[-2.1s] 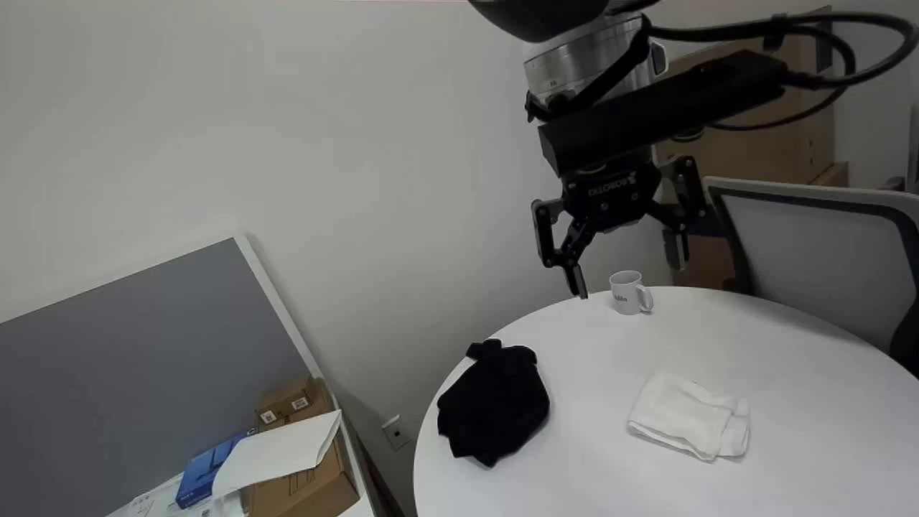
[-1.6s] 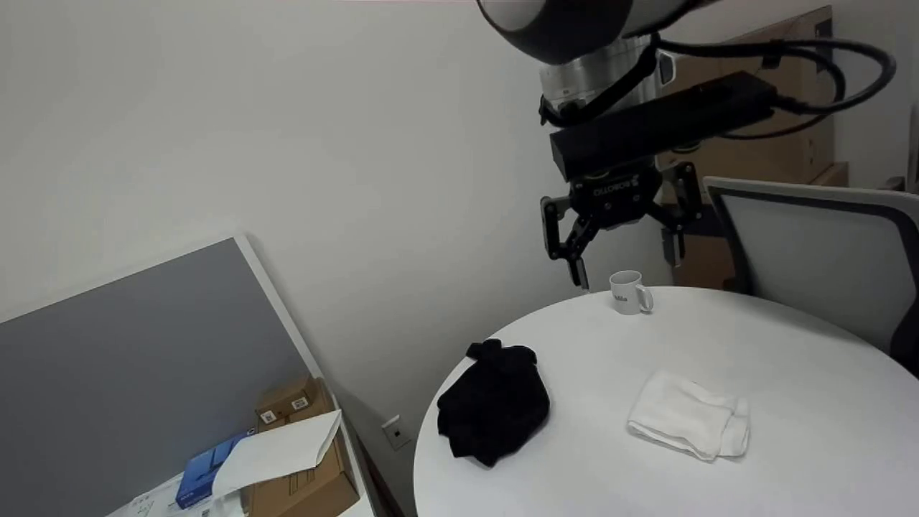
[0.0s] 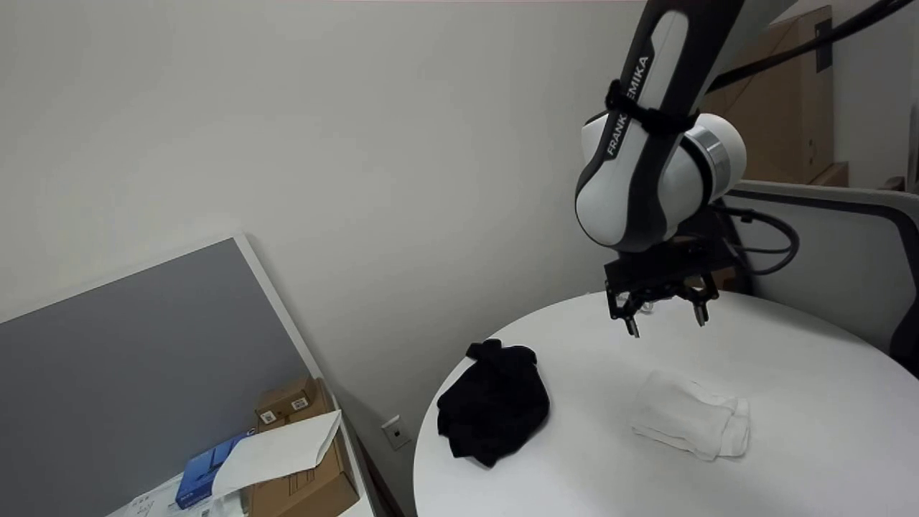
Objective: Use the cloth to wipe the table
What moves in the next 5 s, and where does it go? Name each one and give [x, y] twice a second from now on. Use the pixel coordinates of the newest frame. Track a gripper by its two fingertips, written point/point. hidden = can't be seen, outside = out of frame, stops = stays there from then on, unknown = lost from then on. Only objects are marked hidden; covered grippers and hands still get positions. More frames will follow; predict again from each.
white cloth: [689, 416] [689, 416] [689, 416] [689, 416] [689, 416] [689, 418] [688, 421] [672, 438] [656, 456] [647, 475] [741, 511]
gripper: [698, 321]/[639, 333] [689, 352]/[633, 362] [676, 353]/[624, 363] [674, 365]/[623, 371] [689, 384]/[638, 389] [703, 406]/[652, 409] [691, 416]/[669, 417] [666, 423]/[663, 423] [615, 452]/[612, 453] [638, 474]/[635, 475] [730, 513]/[726, 513]

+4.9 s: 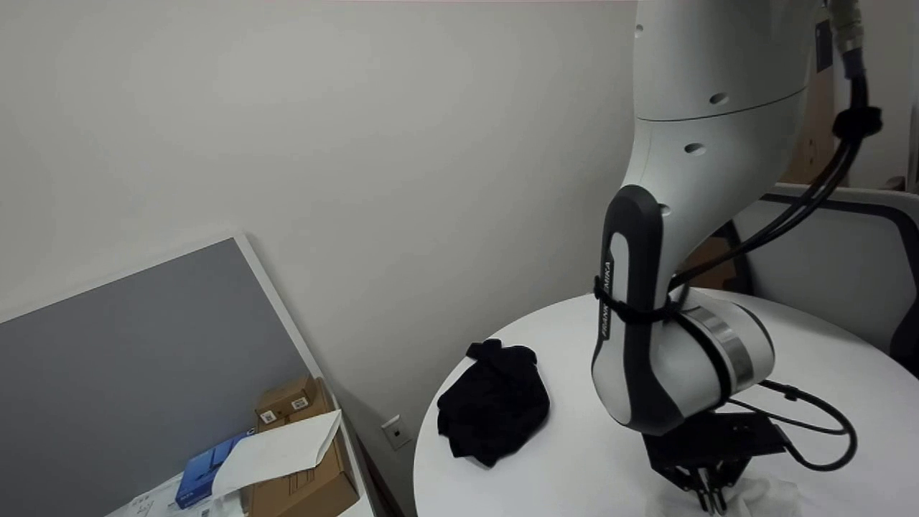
white cloth: [729, 511] [807, 505] [723, 470] [640, 436] [621, 421] [682, 392] [686, 403] [638, 449] [635, 445] [771, 420] [798, 426]
gripper: [717, 509]/[713, 510] [800, 496]/[795, 496] [762, 431]/[757, 431] [633, 420]/[629, 420] [610, 420]/[608, 421] [673, 389]/[670, 390] [696, 389]/[693, 389] [633, 448]/[630, 449] [629, 447]/[626, 448] [754, 412]/[750, 412] [790, 417]/[786, 417]

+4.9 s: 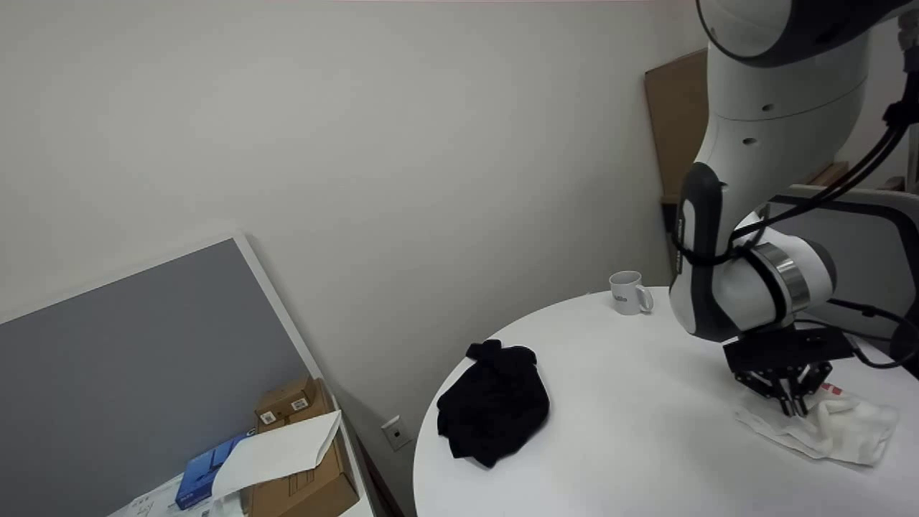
white cloth: [817, 421] [679, 460] [629, 495] [787, 475] [897, 478] [730, 485] [654, 458] [669, 412] [728, 415] [679, 468] [657, 439]
gripper: [801, 414]/[797, 414] [662, 459]/[659, 460] [619, 494]/[616, 495] [763, 466]/[758, 467] [898, 465]/[892, 465] [723, 481]/[719, 482] [629, 461]/[626, 462] [659, 411]/[656, 411] [717, 411]/[713, 411] [670, 464]/[667, 465] [634, 441]/[632, 442]

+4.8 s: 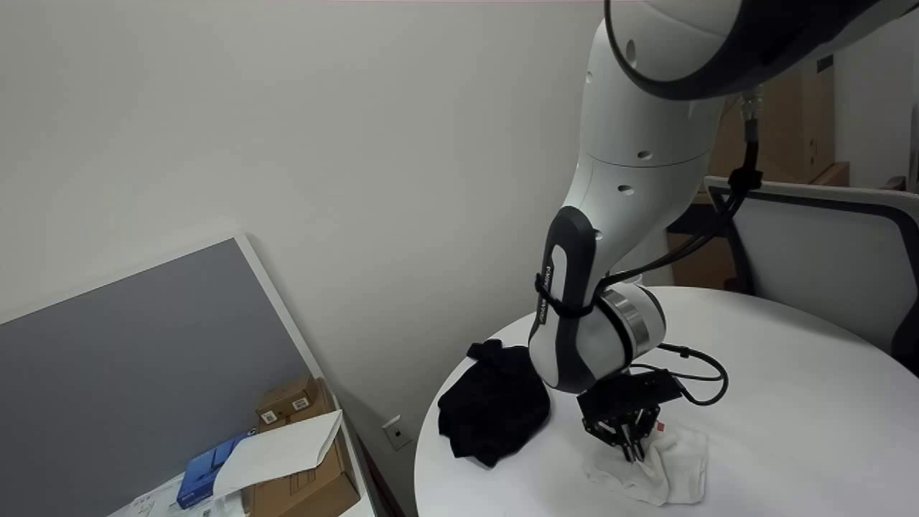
white cloth: [648, 461] [672, 407] [732, 393] [659, 437] [619, 421] [688, 408] [752, 407] [740, 458] [724, 468] stops
gripper: [638, 459]/[635, 460] [660, 405]/[658, 406] [722, 391]/[719, 391] [648, 437]/[645, 438] [612, 420]/[610, 421] [671, 383]/[669, 383] [743, 396]/[739, 397] [726, 458]/[723, 459] [711, 446]/[687, 454] [695, 356]/[642, 372] [691, 319]/[629, 339]

